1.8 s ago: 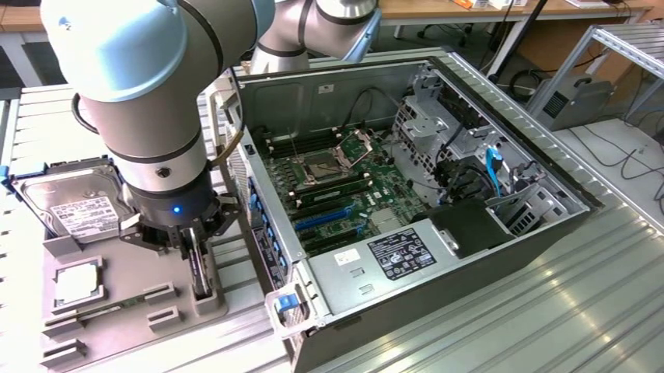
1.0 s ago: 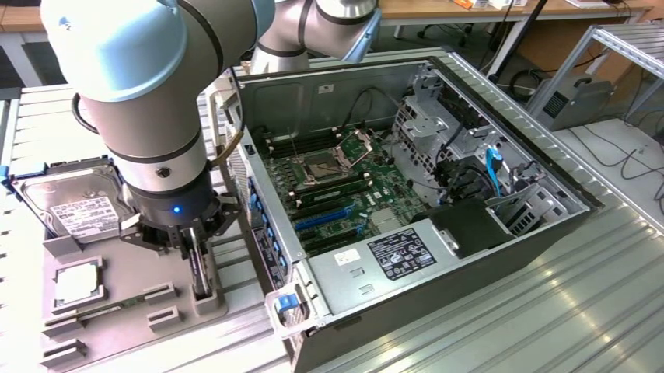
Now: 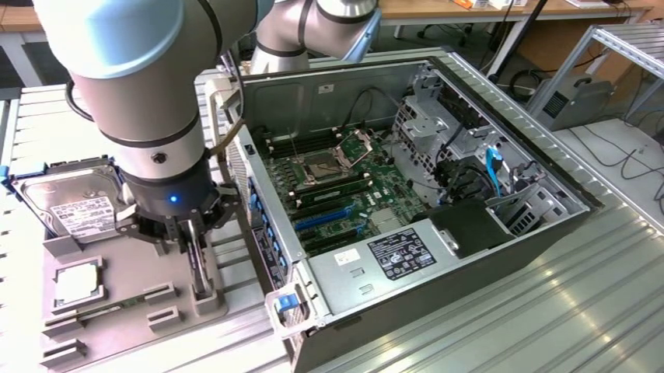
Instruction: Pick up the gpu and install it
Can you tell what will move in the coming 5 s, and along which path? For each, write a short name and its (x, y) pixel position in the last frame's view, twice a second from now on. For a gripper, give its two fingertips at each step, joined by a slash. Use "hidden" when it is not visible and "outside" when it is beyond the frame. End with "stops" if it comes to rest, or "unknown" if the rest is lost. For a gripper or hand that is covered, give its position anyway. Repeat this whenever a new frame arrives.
graphics card with black fan: (194, 251) (191, 240) (188, 229) (186, 218) (183, 206) (179, 192) (175, 176) (172, 163) (173, 159) (174, 155) (175, 150)
gripper: (203, 242)/(190, 246) (202, 236)/(188, 240) (198, 221)/(183, 225) (196, 210)/(179, 213) (193, 197)/(176, 201) (189, 183)/(171, 187) (185, 164)/(165, 168) (181, 150)/(161, 154) (178, 140)/(157, 143) stops

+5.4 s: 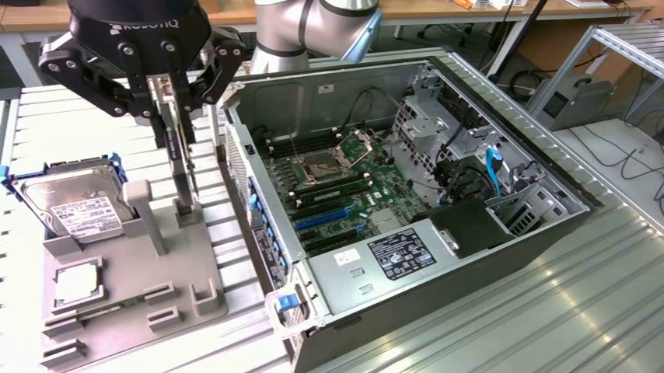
graphics card with black fan: (175, 147) (194, 145) (212, 142) (231, 139) (248, 136) (265, 133) (280, 130) (293, 128) (306, 125) (320, 122) (334, 119)
gripper: (187, 136)/(166, 140) (201, 134)/(181, 137) (218, 131)/(199, 134) (236, 128)/(217, 131) (254, 124)/(236, 127) (270, 121)/(252, 124) (283, 119)/(266, 122) (298, 116)/(282, 119) (310, 114)/(294, 117) (324, 112)/(308, 114) (336, 110)/(321, 112)

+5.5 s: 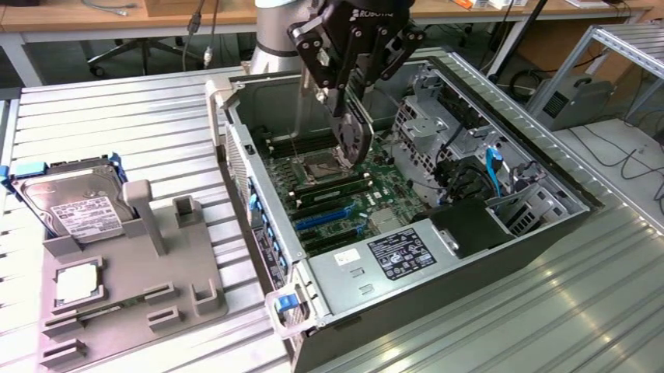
graphics card with black fan: (348, 116) (361, 113) (375, 110) (387, 107) (398, 104) (411, 101) (422, 99) (430, 97) (439, 95) (446, 93) (453, 92)
gripper: (349, 107)/(334, 110) (369, 104)/(355, 106) (381, 102)/(367, 104) (391, 100)/(378, 102) (404, 97)/(392, 99) (417, 95)/(405, 97) (428, 92)/(417, 94) (437, 91)/(425, 93) (446, 89)/(435, 91) (455, 88)/(444, 89) (461, 86)/(451, 88)

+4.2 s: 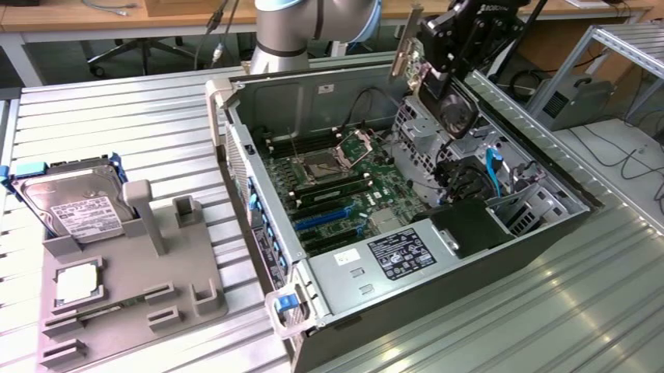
gripper: (449, 89)/(438, 90) (458, 87)/(447, 89) stops

